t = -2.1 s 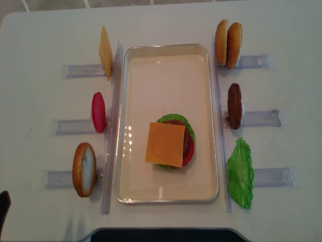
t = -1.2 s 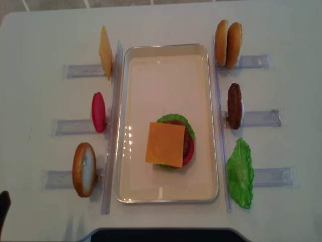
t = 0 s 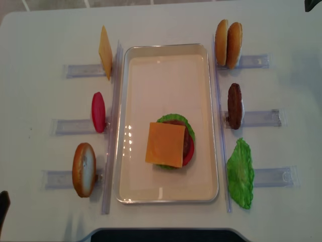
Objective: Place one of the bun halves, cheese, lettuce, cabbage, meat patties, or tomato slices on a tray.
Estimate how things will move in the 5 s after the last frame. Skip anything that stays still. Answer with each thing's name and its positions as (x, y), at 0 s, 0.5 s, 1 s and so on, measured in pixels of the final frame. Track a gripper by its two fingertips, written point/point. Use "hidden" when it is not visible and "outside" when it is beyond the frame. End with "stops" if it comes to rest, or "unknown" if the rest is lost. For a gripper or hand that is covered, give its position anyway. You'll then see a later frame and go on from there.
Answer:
right gripper: (306, 11)/(321, 11) (273, 7)/(292, 7) (240, 2)/(262, 3) (219, 13)/(242, 14) (214, 25)/(236, 26) (215, 30)/(235, 31) (215, 34)/(234, 34) (216, 37)/(232, 37) (217, 39)/(230, 39) (217, 42)/(230, 42) (218, 46)/(230, 45)

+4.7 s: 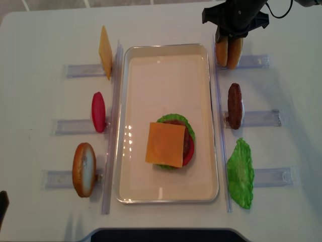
sesame top bun: (222, 44) (223, 48) (229, 31) (257, 53) (290, 82) (283, 138) (206, 167) (176, 158) (167, 147) (169, 142) (171, 141)
right gripper: (217, 43)/(230, 42) (219, 47)/(231, 46) (224, 28)/(238, 27) (252, 50)/(266, 50) (285, 79)/(298, 80) (282, 137)/(292, 139) (213, 164)/(219, 166) (183, 152)/(187, 153) (171, 139)/(175, 141) (172, 134)/(176, 136) (174, 133)/(177, 135)

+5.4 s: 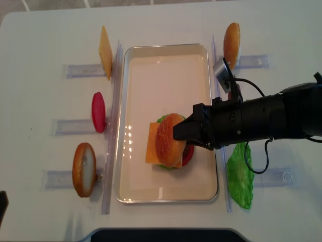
right gripper: (174, 133)/(177, 135) (174, 131)/(178, 136) (175, 129)/(179, 135) (178, 123)/(182, 130) (194, 115)/(196, 121) (224, 107)/(225, 114) outside outside outside outside outside

